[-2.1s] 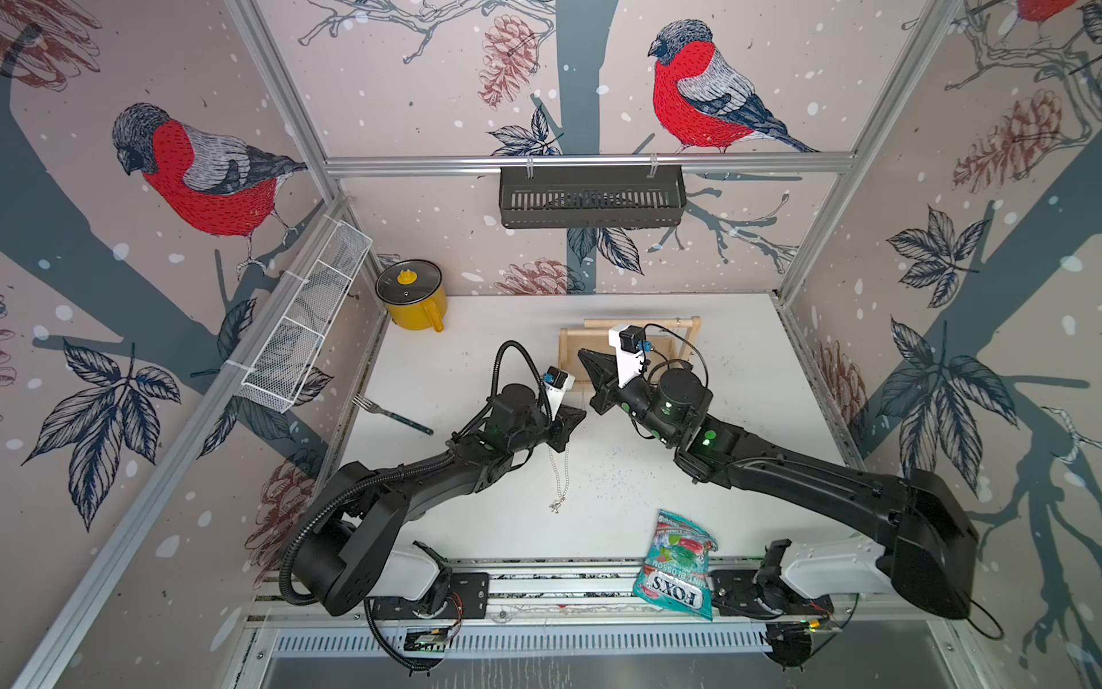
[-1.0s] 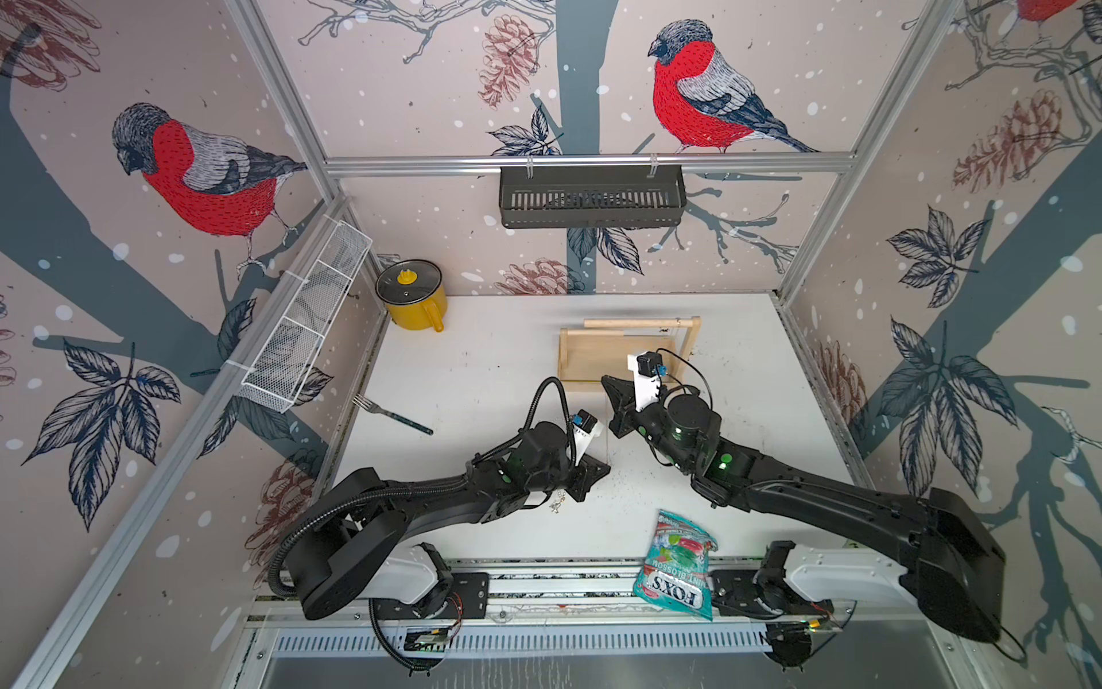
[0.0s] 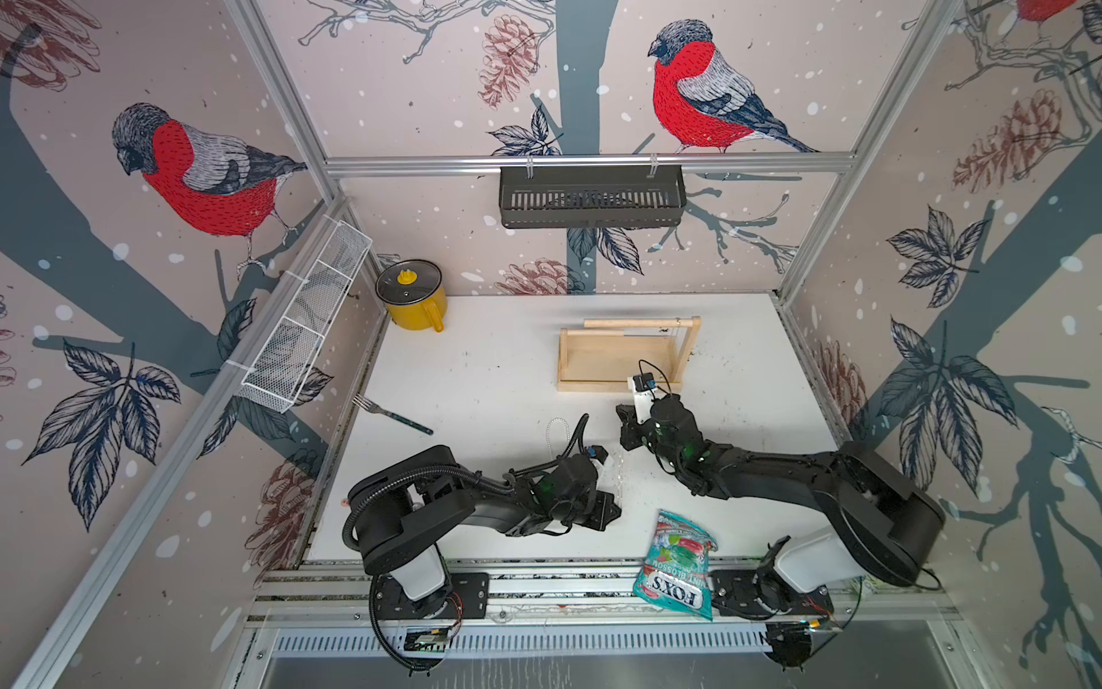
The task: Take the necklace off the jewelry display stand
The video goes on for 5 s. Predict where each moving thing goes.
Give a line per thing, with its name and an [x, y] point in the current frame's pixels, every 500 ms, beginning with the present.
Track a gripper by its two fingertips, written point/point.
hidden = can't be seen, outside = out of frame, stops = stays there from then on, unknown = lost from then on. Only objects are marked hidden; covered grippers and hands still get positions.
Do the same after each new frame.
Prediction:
robot's left gripper: [619, 514]/[620, 515] [618, 514]/[620, 514] [623, 513]/[625, 513] [617, 511]/[619, 511] [613, 512]/[624, 511] [607, 510]/[622, 510] [592, 503]/[612, 505] [568, 472]/[593, 478] [530, 412]/[573, 424] stops
robot's right gripper: [617, 408]/[619, 408] [606, 414]/[608, 413] [605, 418]/[608, 417] [603, 416]/[606, 415] [601, 415]/[609, 412] [592, 414]/[613, 407] [588, 410]/[617, 401] [604, 388]/[637, 379] [674, 351]/[712, 352] [688, 339]/[709, 340] [678, 339]/[694, 337]

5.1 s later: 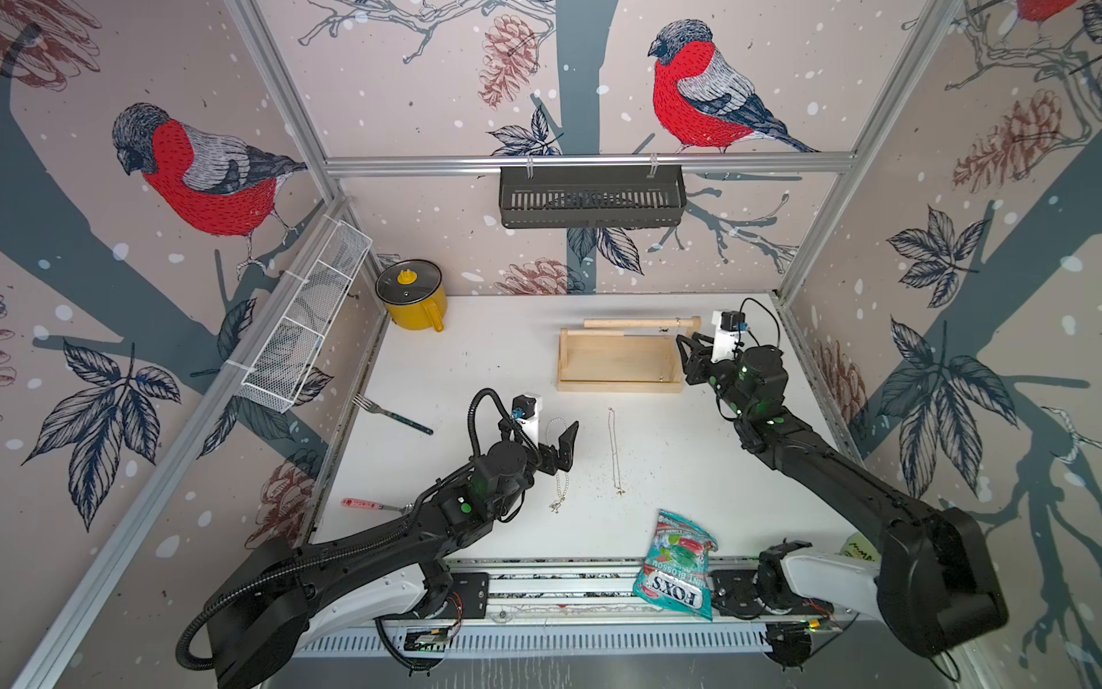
short gold chain necklace: [663, 339] [663, 339] [663, 339] [663, 339] [665, 336] [663, 335] [653, 337] [639, 338] [622, 338] [608, 338] [598, 338]
robot's right gripper: [678, 337]/[693, 336] [675, 337]/[687, 336] [673, 334]/[685, 333] [671, 330]/[682, 329] [669, 325]/[676, 325] [671, 322]/[672, 322] [657, 327]/[659, 327] [640, 324]/[642, 324] [624, 323]/[625, 322] [607, 325]/[609, 324] [598, 323]/[599, 323]

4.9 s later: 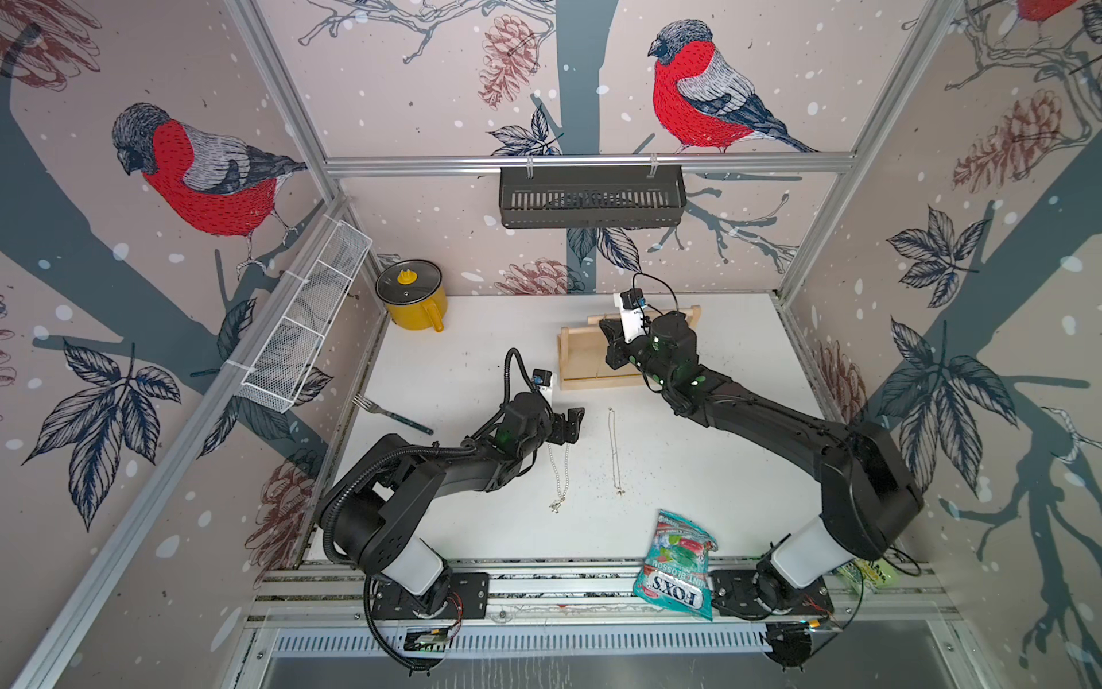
short gold chain necklace: [599, 338] [595, 338] [589, 336] [580, 336] [574, 340] [571, 352] [567, 366] [567, 371] stops
robot's left gripper: [548, 403]/[583, 411] [564, 395]/[593, 404] [563, 397]/[591, 406] [555, 404]/[582, 413] [549, 405]/[576, 419] [561, 404]/[583, 423] [558, 402]/[580, 419] [558, 404]/[577, 418] [560, 400]/[579, 414] [567, 399]/[580, 409] [571, 401]/[579, 408]
robot's right gripper: [599, 324]/[601, 323] [596, 323]/[597, 322] [587, 318]/[588, 318] [577, 318]/[579, 317] [573, 320]/[574, 320] [571, 331]/[572, 330] [564, 349]/[565, 348] [564, 351]/[565, 350] stops

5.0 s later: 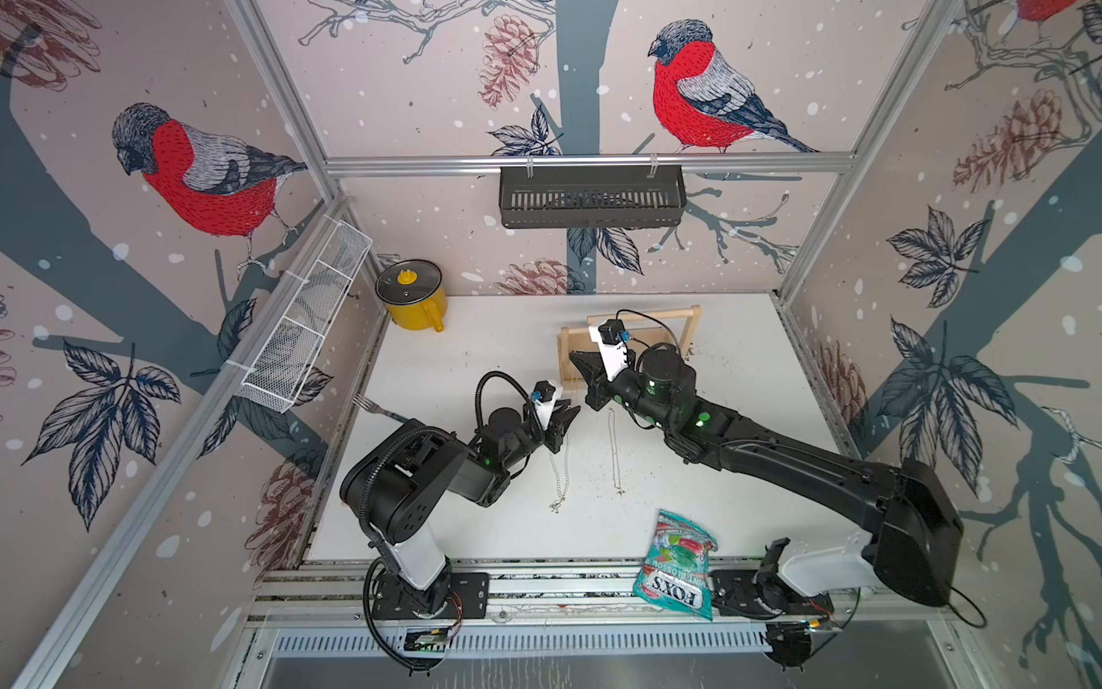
short gold chain necklace: [572, 377] [573, 381] [575, 382] [580, 382] [613, 401] [654, 422] [670, 431] [667, 433] [662, 434] [658, 429] [656, 426]
robot's left gripper: [571, 401]/[579, 408] [574, 403]/[580, 409] [575, 406]/[579, 409] [581, 410]/[582, 411] [615, 442]/[616, 444] [659, 472]/[660, 474] [670, 473]/[672, 474] [674, 483]/[675, 483] [679, 485]/[680, 485] [673, 483]/[676, 483] [667, 483]/[674, 480]
robot's right gripper: [570, 356]/[571, 355] [570, 357]/[572, 356] [571, 356]/[572, 355] [577, 355]/[579, 354] [611, 361]/[612, 360] [650, 371]/[652, 371] [672, 389]/[674, 389] [663, 396]/[664, 396] [649, 399]/[651, 399] [647, 395]/[649, 395] [650, 389]/[652, 389]

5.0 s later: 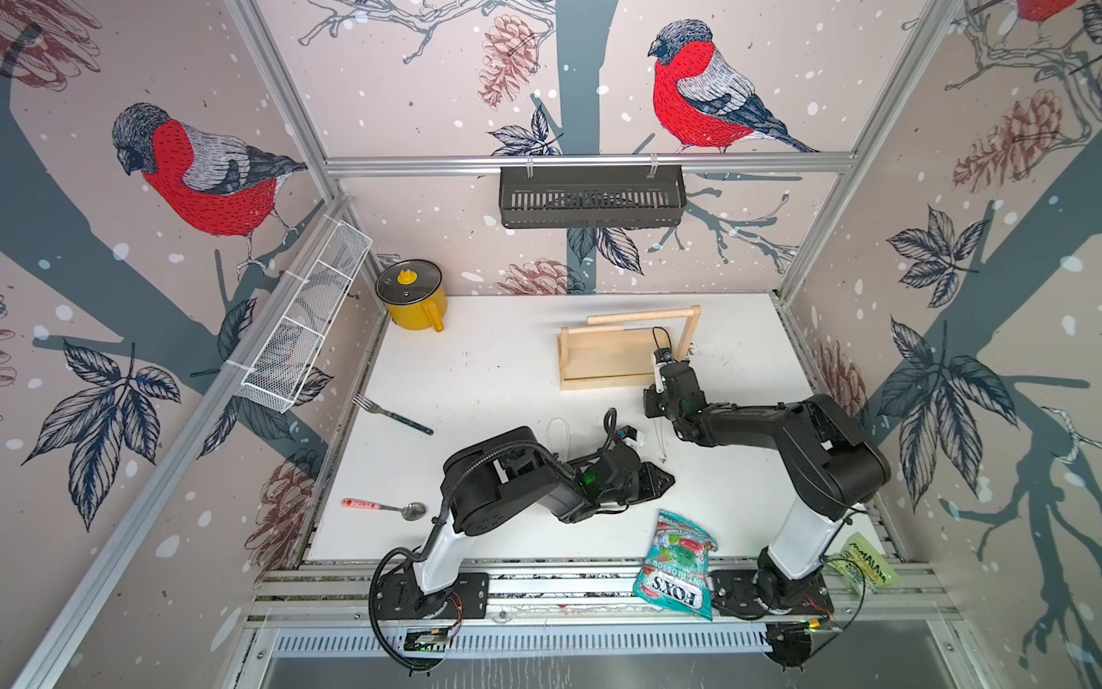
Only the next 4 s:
robot's left gripper: [667, 482]/[674, 480] [661, 482]/[673, 478] [628, 457]/[664, 459] [547, 404]/[590, 411] [421, 418]/[468, 410] [399, 416]/[444, 403] [416, 406]/[458, 398] [434, 385]/[475, 384] [435, 385]/[476, 385]
robot's right gripper: [649, 390]/[652, 389] [646, 390]/[657, 388] [645, 370]/[685, 366] [680, 369]/[725, 367] [734, 401]/[784, 408] [741, 399]/[790, 408] [721, 386]/[769, 390] [715, 390]/[761, 389] [730, 380]/[776, 386]

